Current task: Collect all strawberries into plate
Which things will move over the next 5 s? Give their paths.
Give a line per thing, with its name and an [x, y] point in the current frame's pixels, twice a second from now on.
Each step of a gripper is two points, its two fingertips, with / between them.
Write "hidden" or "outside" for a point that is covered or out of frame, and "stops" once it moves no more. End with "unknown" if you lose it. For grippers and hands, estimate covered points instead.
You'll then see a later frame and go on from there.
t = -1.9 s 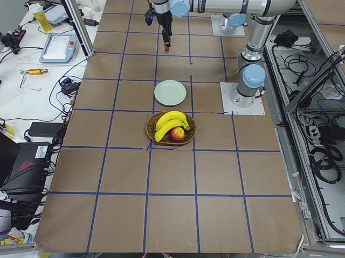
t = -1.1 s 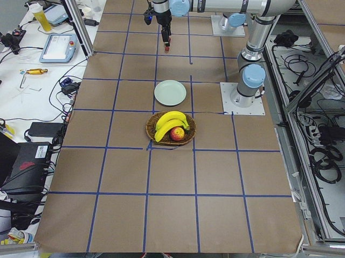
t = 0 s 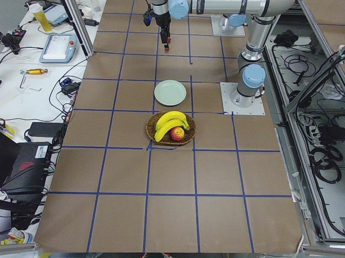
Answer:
robot's left gripper: [167, 48]/[168, 38] [167, 49]/[168, 39] [168, 50]/[169, 41] [168, 51]/[169, 41] [168, 52]/[169, 42] [168, 53]/[169, 43] [169, 54]/[170, 44] [169, 54]/[170, 44] [169, 54]/[170, 44] [167, 54]/[168, 44] [165, 60]/[165, 49]
robot's right gripper: [167, 0]/outside [166, 5]/outside [164, 17]/[161, 9] [161, 34]/[158, 26] [163, 41]/[160, 34] [166, 47]/[163, 41] [168, 50]/[165, 43] [169, 51]/[166, 45] [168, 50]/[166, 48] [162, 44]/[161, 41] [163, 46]/[162, 43]

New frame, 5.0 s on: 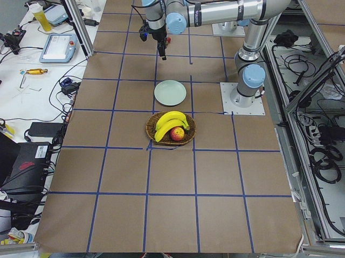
robot's left gripper: [165, 60]/[165, 49] [165, 67]/[165, 56] stops
robot's right gripper: [163, 46]/[161, 43] [167, 56]/[165, 53] [171, 63]/[168, 61] [171, 60]/[166, 54] [166, 43]/[160, 35] [166, 38]/[160, 31] [171, 43]/[164, 38] [170, 45]/[164, 41] [169, 44]/[166, 42] [164, 42]/[162, 40] [164, 47]/[162, 45]

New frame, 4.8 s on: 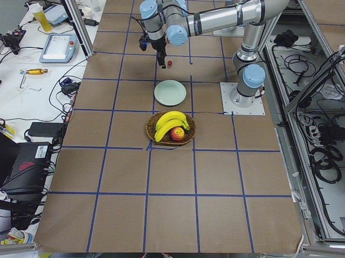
robot's right gripper: [163, 44]/[160, 41] [166, 56]/[163, 54] [166, 60]/[163, 57] [166, 53]/[159, 46] [162, 37]/[156, 29] [168, 36]/[163, 29] [172, 41]/[166, 35] [171, 41]/[168, 39] [165, 38]/[163, 35] [160, 36]/[157, 34] [166, 52]/[164, 50]

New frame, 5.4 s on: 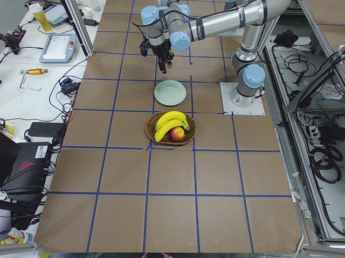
red strawberry: [168, 62] [168, 66] [166, 70] [164, 72] stops
robot's left gripper: [165, 73]/[165, 62] [165, 74]/[165, 63] [166, 74]/[166, 63] [165, 74]/[165, 63] [164, 71]/[164, 60] [160, 64]/[160, 54] [159, 62]/[160, 52] [159, 62]/[160, 52] [160, 61]/[161, 51] [160, 67]/[160, 56] [161, 72]/[162, 62]
robot's right gripper: [169, 63]/[167, 61] [170, 68]/[167, 66] [171, 69]/[165, 63] [168, 55]/[162, 47] [165, 23]/[161, 16] [163, 2]/outside outside stops

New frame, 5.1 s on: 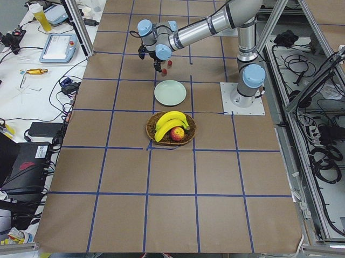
red strawberry: [164, 72] [164, 72] [164, 72] [165, 79] [167, 88] [168, 97] [171, 99] [174, 101] stops
robot's left gripper: [162, 73]/[163, 64] [164, 75]/[165, 66] [165, 73]/[166, 70] [161, 72]/[162, 69] [164, 85]/[166, 81] [169, 99]/[171, 95] [164, 95]/[167, 85] [162, 77]/[163, 67] [166, 66]/[166, 56] [167, 66]/[168, 57] [169, 67]/[170, 58]

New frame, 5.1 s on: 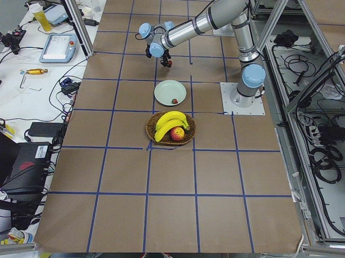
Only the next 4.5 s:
red strawberry: [170, 63] [167, 63] [165, 63] [166, 73] [168, 86] [166, 90] [163, 93] [161, 95] stops
robot's left gripper: [169, 67]/[170, 58] [170, 65]/[170, 61] [165, 64]/[166, 61] [165, 76]/[166, 72] [169, 89]/[170, 85] [166, 91]/[169, 82] [161, 78]/[163, 67] [162, 63]/[161, 52] [164, 61]/[162, 51] [164, 61]/[163, 56]

